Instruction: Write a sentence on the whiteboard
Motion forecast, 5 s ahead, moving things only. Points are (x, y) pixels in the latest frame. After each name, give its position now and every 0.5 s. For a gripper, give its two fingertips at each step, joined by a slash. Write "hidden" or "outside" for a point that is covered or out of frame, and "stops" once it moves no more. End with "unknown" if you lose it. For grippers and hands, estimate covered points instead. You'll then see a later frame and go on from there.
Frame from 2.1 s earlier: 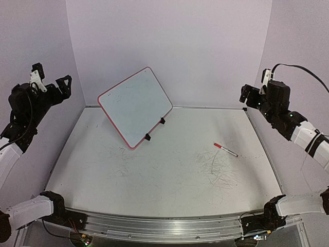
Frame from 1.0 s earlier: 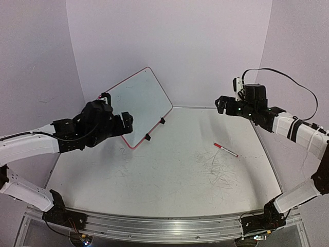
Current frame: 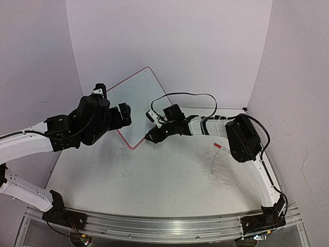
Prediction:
red-framed whiteboard: (136, 107) (136, 107) (136, 107) (137, 109) (150, 119) (164, 129) (170, 139) stops
left gripper: (130, 108)/(127, 105) (127, 105)/(124, 103) (125, 106)/(122, 103) (124, 106)/(121, 104) (113, 101)/(110, 99) (101, 96)/(98, 94) (104, 105)/(101, 102) (116, 129)/(114, 126) (124, 139)/(122, 137) (123, 141)/(121, 139) (124, 142)/(122, 140)
right gripper: (145, 138)/(148, 135) (145, 140)/(147, 135) (145, 140)/(147, 136) (148, 142)/(150, 138) (157, 156)/(160, 154) (166, 173)/(169, 171) (163, 182)/(168, 181) (167, 179)/(173, 177) (202, 145)/(204, 142) (224, 127)/(226, 124) (221, 129)/(223, 126)

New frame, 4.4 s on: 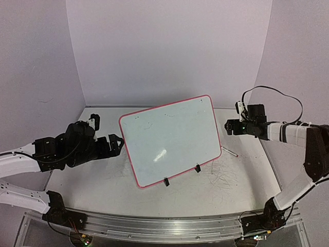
white marker pen: (227, 151) (227, 151) (227, 151) (227, 151) (227, 151) (227, 151) (227, 151) (227, 151) (228, 150) (228, 152) (215, 155)
red marker cap: hidden hidden hidden (217, 146) (217, 146) (217, 146) (217, 146) (218, 146) (218, 146) (222, 144) (208, 146)
left gripper: (123, 141)/(121, 139) (124, 142)/(122, 140) (124, 143)/(122, 141) (125, 144)/(123, 142) (126, 144)/(124, 142) (127, 147)/(125, 144) (124, 147)/(121, 143) (119, 141)/(117, 138) (116, 128)/(114, 125) (117, 120)/(115, 117) (129, 125)/(127, 122)
right gripper: (225, 127)/(227, 124) (222, 128)/(224, 126) (219, 130)/(221, 128) (217, 132)/(219, 129) (221, 133)/(223, 130) (221, 131)/(223, 128) (221, 134)/(223, 131) (222, 144)/(225, 140) (224, 149)/(227, 145) (225, 150)/(228, 148) (211, 153)/(214, 151)

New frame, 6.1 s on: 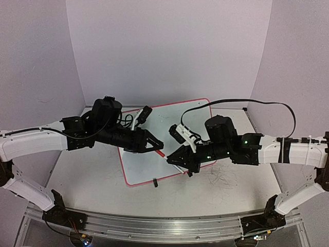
white marker pen: (172, 163) (170, 158) (169, 151) (167, 145) (162, 122) (164, 115) (163, 113) (162, 111) (161, 113) (163, 123) (161, 121)
red marker cap: (160, 153) (158, 148) (155, 142) (152, 136) (145, 116) (142, 111) (142, 110) (141, 109) (141, 110) (142, 118) (142, 118)
left gripper: (163, 147)/(163, 143) (160, 144)/(160, 140) (157, 141)/(157, 137) (154, 138)/(154, 134) (147, 118)/(146, 114) (144, 113)/(142, 109) (144, 112)/(142, 108) (143, 111)/(142, 107) (143, 112)/(141, 108) (144, 121)/(143, 116) (144, 120)/(142, 115)
right gripper: (167, 162)/(168, 157) (170, 159)/(174, 152) (172, 156)/(182, 147) (175, 153)/(189, 142) (167, 132)/(172, 127) (160, 118)/(164, 113) (158, 114)/(161, 109) (156, 111)/(158, 107) (153, 114)/(156, 110) (155, 119)/(157, 114) (153, 120)/(155, 116)

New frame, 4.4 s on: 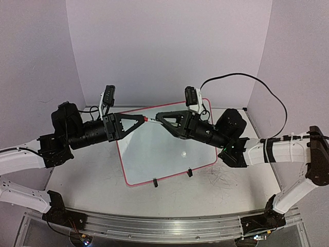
white marker pen: (163, 123) (162, 122) (171, 125) (196, 120) (213, 115) (212, 121) (213, 121) (214, 121) (217, 122) (213, 115) (207, 119)
red marker cap: (142, 118) (142, 118) (138, 119) hidden hidden hidden hidden hidden (100, 170) stops
left gripper: (144, 121)/(143, 116) (144, 120)/(142, 115) (140, 121)/(139, 117) (121, 125)/(120, 121) (104, 137)/(102, 134) (105, 158)/(102, 155) (106, 171)/(103, 169) (103, 175)/(99, 172) (106, 164)/(99, 163) (103, 122)/(101, 119) (108, 124)/(106, 121)
right gripper: (156, 118)/(157, 114) (154, 120)/(155, 116) (167, 126)/(168, 122) (194, 121)/(196, 118) (210, 116)/(212, 113) (210, 122)/(211, 118) (210, 122)/(212, 119) (211, 122)/(213, 119) (216, 124)/(218, 120) (211, 117)/(213, 113) (205, 120)/(207, 116)

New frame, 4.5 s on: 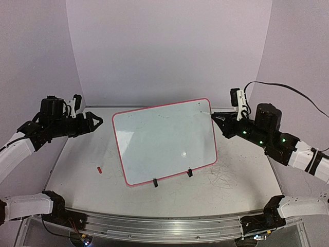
white marker pen: (213, 115) (207, 119) (201, 122) (195, 125) (192, 127) (188, 127) (169, 124) (141, 138) (133, 143) (130, 135) (128, 135)
left gripper: (103, 122)/(101, 119) (108, 124)/(106, 121) (113, 127)/(112, 123) (118, 128)/(117, 125) stops
right gripper: (211, 117)/(213, 113) (205, 120)/(207, 116) (199, 123)/(201, 120) (193, 127)/(195, 123) (190, 128)/(192, 124) (186, 128)/(188, 124) (167, 126)/(169, 122) (139, 140)/(141, 135) (130, 144)/(133, 140) (126, 136)/(129, 133) (124, 136)/(127, 133)

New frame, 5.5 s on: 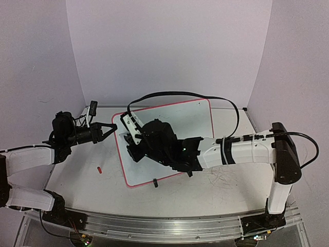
white marker pen: (128, 137) (127, 138) (127, 138) (127, 138) (128, 141) (128, 144) (129, 148) (129, 137) stops
right gripper: (124, 138)/(127, 134) (123, 139)/(126, 135) (123, 139)/(126, 135) (123, 139)/(126, 135) (124, 142)/(127, 139) (125, 146)/(128, 142) (125, 149)/(128, 145) (125, 138)/(129, 134) stops

